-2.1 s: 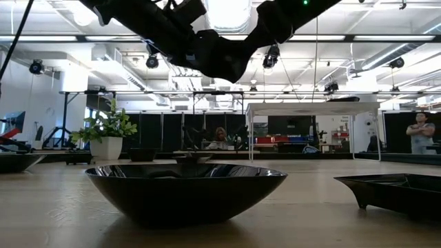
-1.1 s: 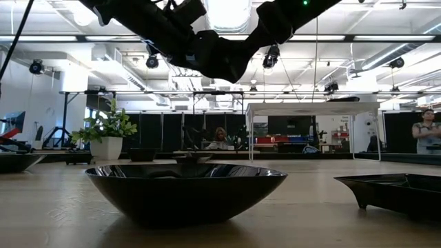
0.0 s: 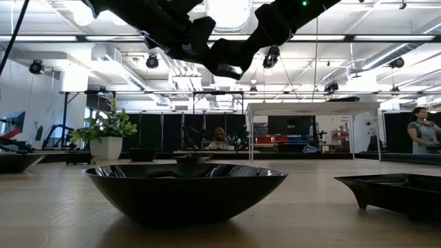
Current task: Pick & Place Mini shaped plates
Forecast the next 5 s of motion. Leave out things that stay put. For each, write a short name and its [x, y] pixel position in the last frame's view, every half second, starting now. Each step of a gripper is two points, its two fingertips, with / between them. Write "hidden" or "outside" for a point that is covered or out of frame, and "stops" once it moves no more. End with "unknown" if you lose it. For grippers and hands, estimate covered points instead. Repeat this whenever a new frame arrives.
black square mini dish: [227, 59] [236, 61] [257, 70] [262, 88] [265, 97] stops
robot's left gripper: [210, 62]/[216, 63] [203, 49]/[208, 49] [198, 43]/[202, 42] [197, 44]/[202, 44] [197, 45]/[201, 44] [197, 45]/[201, 44] [197, 45]/[201, 44] [197, 45]/[201, 44] [196, 47]/[200, 46] [197, 45]/[201, 44] [193, 38]/[196, 37]
robot's right gripper: [243, 50]/[243, 50] [252, 53]/[252, 53] [272, 63]/[272, 63] [277, 86]/[277, 86] [277, 94]/[278, 94] [278, 97]/[278, 97] [277, 97]/[279, 98] [276, 94]/[282, 95] [281, 58]/[284, 59] [306, 44]/[306, 44] [397, 32]/[397, 32]

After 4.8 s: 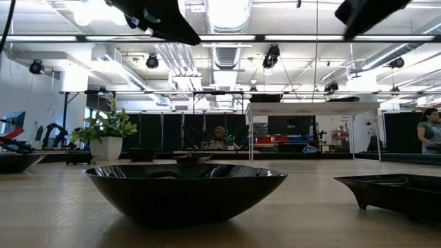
robot's left gripper: [195, 42]/[198, 41] [191, 33]/[194, 31] [191, 38]/[192, 34] [191, 38]/[192, 34] [192, 37]/[192, 34] [192, 37]/[191, 35] [192, 37]/[192, 35] [192, 37]/[191, 35] [190, 41]/[190, 39] stops
robot's right gripper: [351, 37]/[351, 37] outside outside outside outside outside outside outside outside outside outside

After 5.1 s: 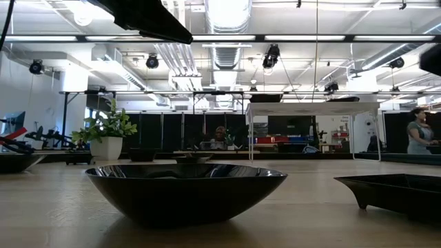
black square mini dish: [438, 61] [356, 46] [289, 38] [277, 59] [266, 80] [266, 83] [266, 84] [266, 84] [265, 84] [264, 84] [263, 92]
robot's right gripper: outside [355, 71]/[355, 71] [296, 46]/[296, 46] [274, 61]/[274, 61] [278, 83]/[278, 83] [277, 86]/[277, 86] [278, 87]/[278, 88] [278, 87]/[278, 87] [277, 87]/[277, 87] [274, 86]/[274, 86] [274, 89]/[276, 90]

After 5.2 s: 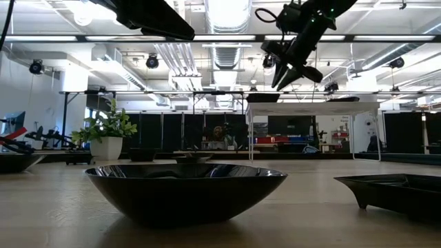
black oval mini dish: [186, 194] [186, 194] [186, 194] [186, 194] [185, 193] [184, 192] [184, 192] [184, 192] [173, 192] [170, 178] [222, 101]
robot's left gripper: [192, 38]/[192, 35] [192, 38]/[192, 35] [178, 61]/[176, 59] [175, 91]/[165, 88] [183, 142]/[170, 137] [184, 160]/[173, 156] [173, 166]/[162, 160] [169, 169]/[160, 161] [170, 183]/[160, 177] [153, 184]/[151, 183] [208, 103]/[208, 103]
robot's right gripper: [272, 87]/[277, 90] [275, 66]/[277, 68] [285, 38]/[285, 38] [286, 24]/[286, 24] stops

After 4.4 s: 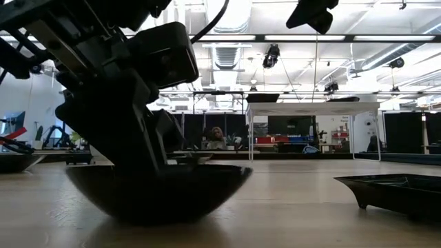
black oval mini dish: [159, 193] [212, 117] [238, 68] [231, 58] [235, 51] [237, 52] [237, 53] [238, 51] [240, 49] [241, 46] [241, 45]
robot's left gripper: [158, 187]/[152, 184] [192, 130]/[192, 130] [221, 57]/[221, 57] [217, 50]/[217, 50] [218, 48]/[218, 48] [222, 45]/[222, 45] [223, 45]/[223, 45] [225, 44]/[225, 44] [226, 42]/[226, 42] [227, 38]/[227, 38] [227, 38]/[227, 38]
robot's right gripper: [288, 26]/[288, 26] [287, 26]/[287, 26] [287, 24]/[287, 24] [284, 29]/[283, 29] [266, 28]/[264, 31] [254, 32]/[252, 34] [253, 35]/[252, 37] stops

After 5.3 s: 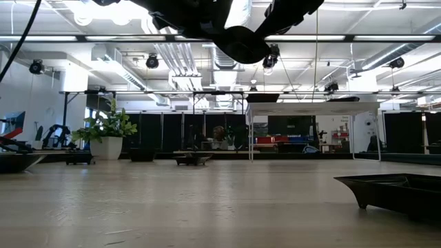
black oval mini dish: [241, 45] [248, 43] [274, 40] [306, 53] [330, 72] [341, 88] [344, 96] [342, 100] stops
robot's left gripper: [227, 38]/[228, 38] [225, 37]/[231, 37] [212, 19]/[219, 19] [211, 14]/[218, 14] [211, 14]/[218, 14] [212, 14]/[218, 14] [211, 15]/[218, 15] [211, 15]/[218, 15] [199, 38]/[204, 40] [134, 92]/[136, 91] [61, 134]/[64, 135]
robot's right gripper: [254, 38]/[254, 38] [256, 39]/[256, 39] [279, 33]/[279, 33] [318, 43]/[318, 43] [343, 66]/[343, 66] [361, 83]/[361, 83] [360, 86]/[361, 86] [354, 83]/[361, 83] [340, 63]/[342, 63] [333, 50]/[333, 50] [319, 33]/[319, 33]

